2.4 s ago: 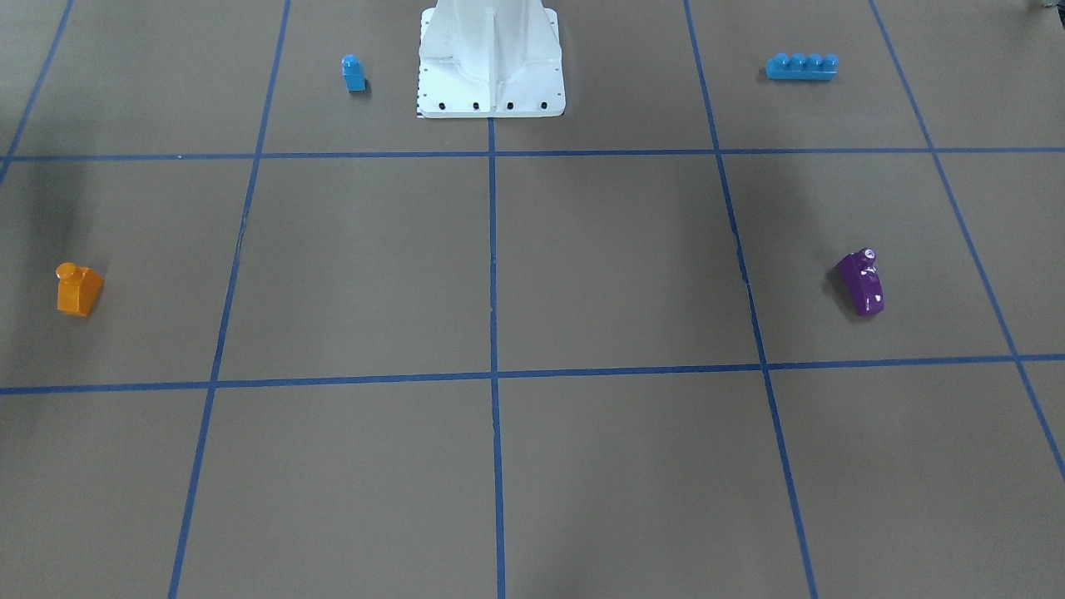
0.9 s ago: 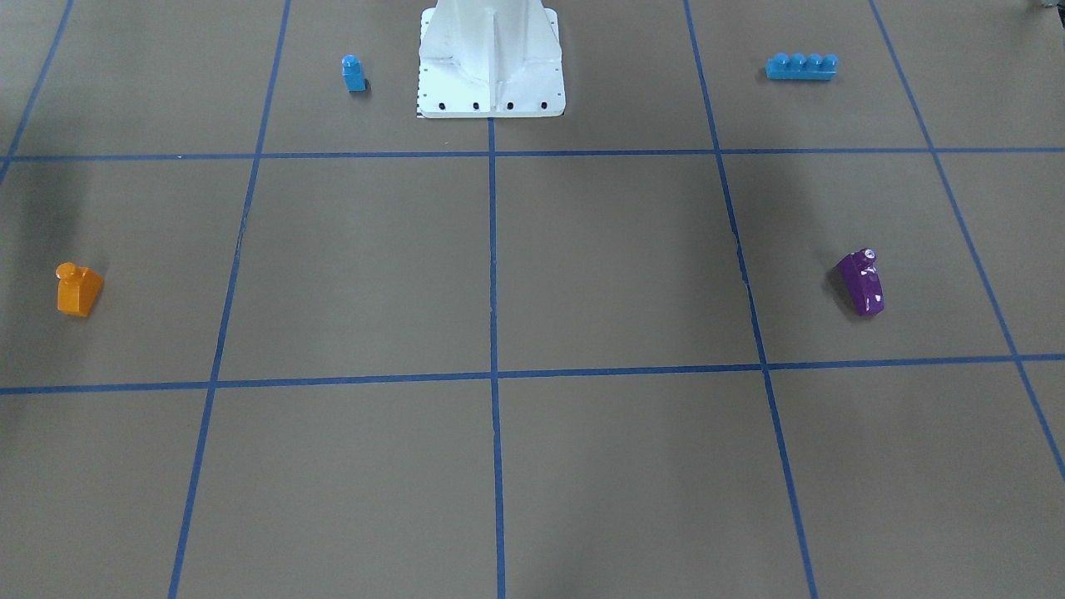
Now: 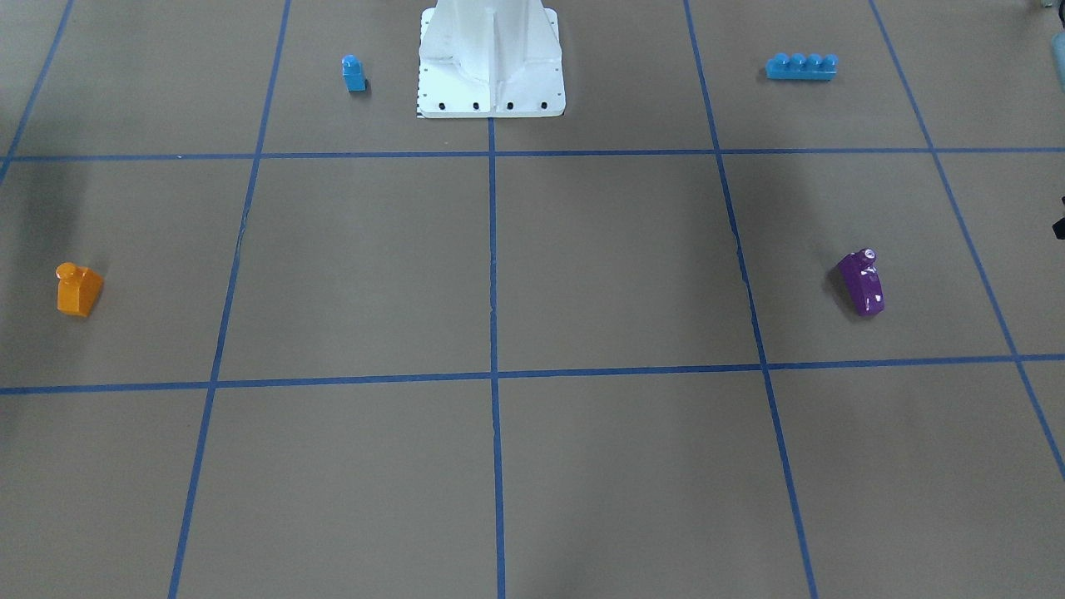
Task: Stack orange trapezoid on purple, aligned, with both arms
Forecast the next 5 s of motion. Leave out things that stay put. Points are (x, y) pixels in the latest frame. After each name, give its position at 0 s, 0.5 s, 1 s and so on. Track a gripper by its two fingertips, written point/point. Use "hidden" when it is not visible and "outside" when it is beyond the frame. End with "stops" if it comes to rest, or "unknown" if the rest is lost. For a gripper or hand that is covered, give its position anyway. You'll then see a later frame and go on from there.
purple trapezoid block: (860, 283) (860, 283) (860, 283) (860, 283) (860, 283) (860, 283) (850, 283) (837, 283) (804, 283) (671, 280) (537, 278)
robot's left gripper: outside/(1061, 233) outside/(1050, 233) outside/(1049, 233) outside/(1017, 240) (979, 259)/(922, 259) (906, 271)/(854, 274) (894, 273)/(847, 277) (872, 277)/(853, 278) (811, 275)/(790, 275) (630, 260)/(608, 256) (522, 269)/(500, 268)

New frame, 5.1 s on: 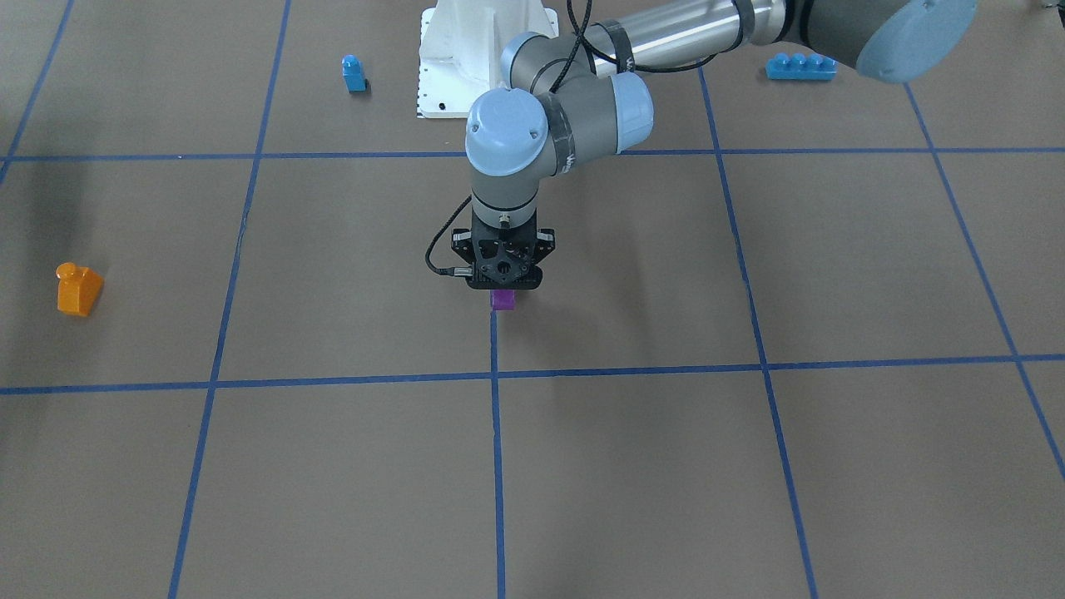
orange trapezoid block: (78, 289) (78, 289) (78, 289) (78, 289) (78, 289) (78, 289) (78, 289) (78, 289) (79, 289) (80, 289) (133, 285)
robot's left gripper: (516, 269)/(495, 268) (510, 265)/(489, 265) (506, 260)/(485, 261) (504, 258)/(483, 258) (517, 259)/(470, 260) (530, 249)/(468, 253) (535, 246)/(472, 251) stops
robot's right gripper: outside outside outside outside outside (31, 282)/outside (84, 294)/(23, 291) (91, 292)/(31, 290) (95, 293)/(41, 293) (89, 294)/(60, 294) (105, 286)/(83, 287)

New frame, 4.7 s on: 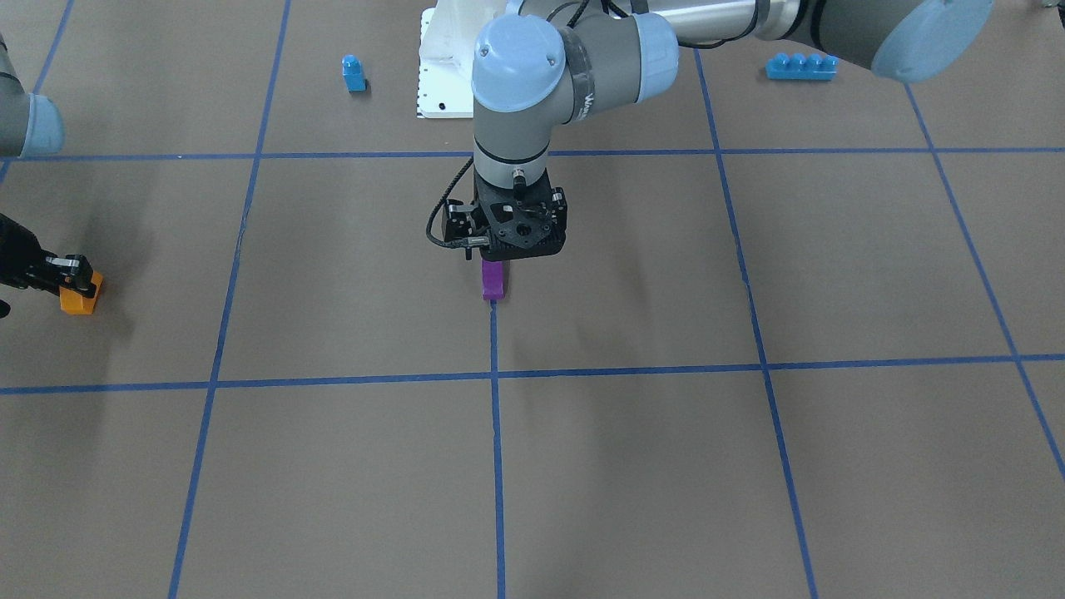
orange trapezoid block: (80, 289) (176, 282) (272, 272) (373, 251) (474, 231) (482, 234) stops
robot's left gripper: (536, 246)/(473, 253) (555, 251)/(492, 256) (665, 250)/(602, 248) (720, 258)/(657, 256) (730, 258)/(666, 256) stops
robot's right gripper: (89, 293)/(67, 293) (133, 284)/(109, 285) (292, 271)/(268, 273) (447, 235)/(425, 238) (491, 235)/(468, 237) (493, 240)/(471, 242) (497, 241)/(475, 243) stops

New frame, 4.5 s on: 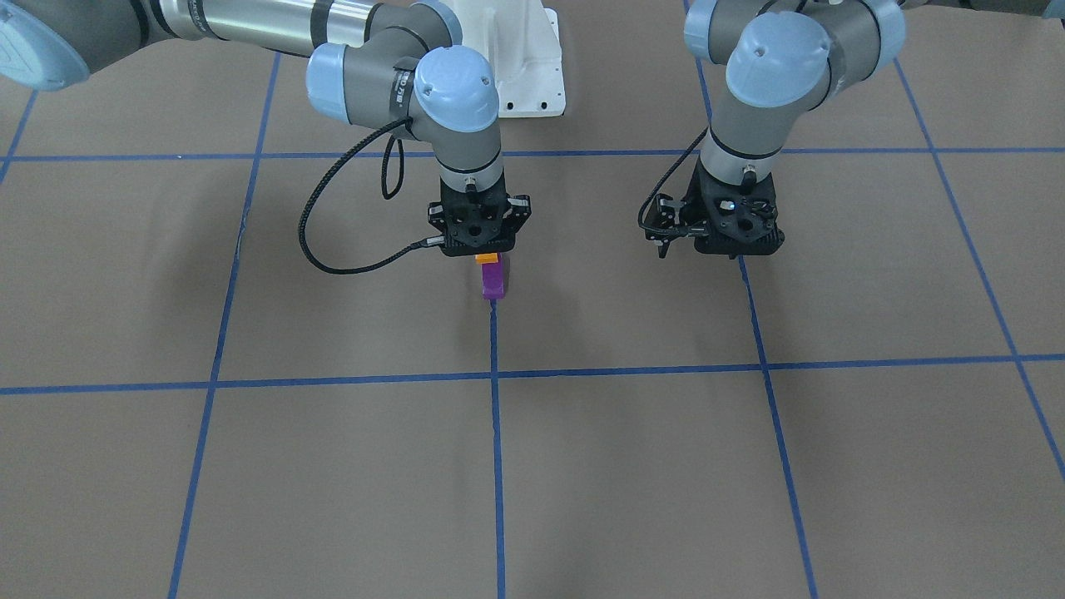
robot's left gripper: (728, 254)/(665, 252) (728, 253)/(664, 252) (728, 253)/(664, 251) (727, 253)/(663, 251) (726, 252)/(662, 251) (725, 252)/(661, 250) (776, 255)/(709, 248) (937, 256)/(864, 241) outside/(1054, 242) outside outside
robot's right gripper: (497, 247)/(475, 249) (498, 248)/(477, 249) (499, 249)/(478, 250) (499, 250)/(477, 251) (499, 250)/(477, 251) (517, 241)/(463, 246) (439, 243)/(373, 247) (211, 280)/(136, 286) outside outside outside

